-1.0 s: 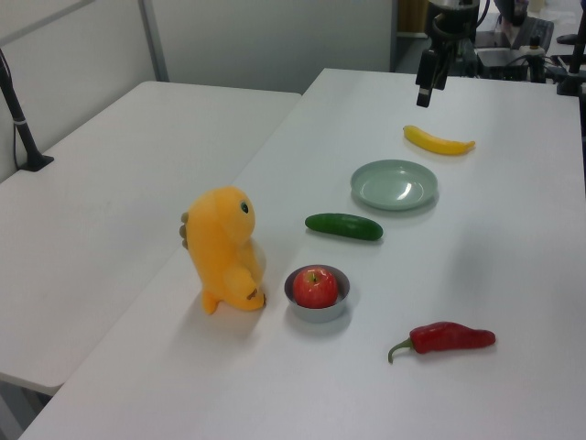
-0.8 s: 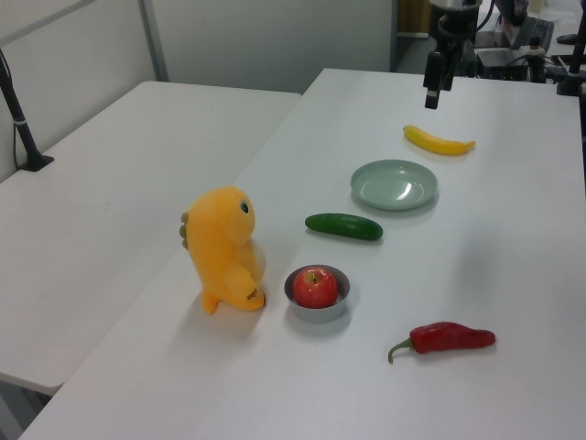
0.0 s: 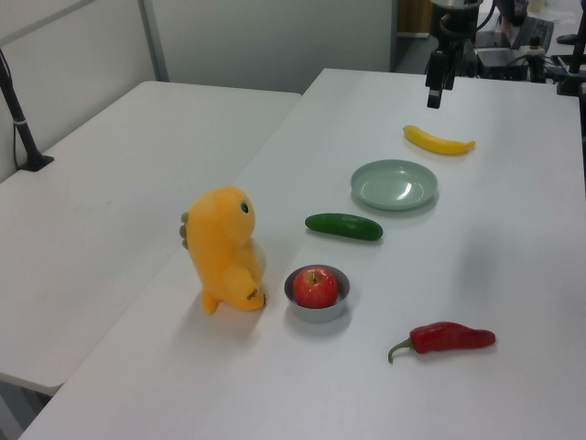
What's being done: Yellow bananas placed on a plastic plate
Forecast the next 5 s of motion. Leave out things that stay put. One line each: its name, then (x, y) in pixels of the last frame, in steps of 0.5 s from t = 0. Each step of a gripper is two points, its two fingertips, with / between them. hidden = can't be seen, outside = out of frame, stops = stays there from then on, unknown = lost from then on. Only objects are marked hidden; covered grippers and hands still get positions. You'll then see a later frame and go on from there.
yellow banana: (438, 144) (438, 144) (438, 144) (438, 144) (438, 144) (438, 144) (438, 143) (440, 140) (437, 138) (419, 134) (399, 148)
gripper: (445, 90)/(432, 107) (440, 93)/(428, 109) (432, 102)/(419, 119) (444, 78)/(427, 94) (447, 93)/(428, 110) (448, 117)/(430, 135) (448, 130)/(432, 149) (443, 137)/(435, 149) (440, 139)/(435, 146) (423, 134)/(418, 140) (398, 148)/(393, 154)

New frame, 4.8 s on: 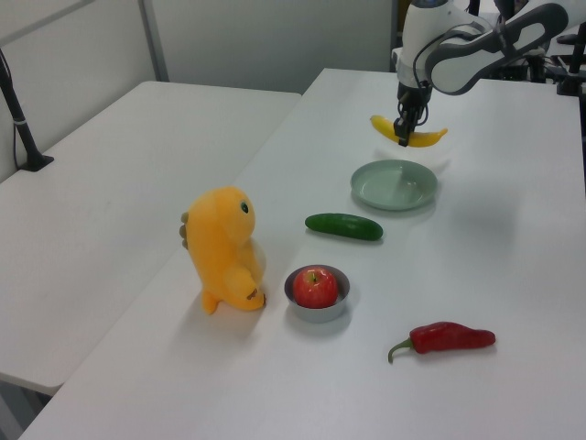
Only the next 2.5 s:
yellow banana: (407, 137) (390, 162) (390, 182) stops
gripper: (409, 138)/(404, 145) (391, 163)/(387, 170) (395, 163)/(384, 179) (397, 141)/(380, 162) (412, 102)/(394, 122) (430, 85)/(413, 101)

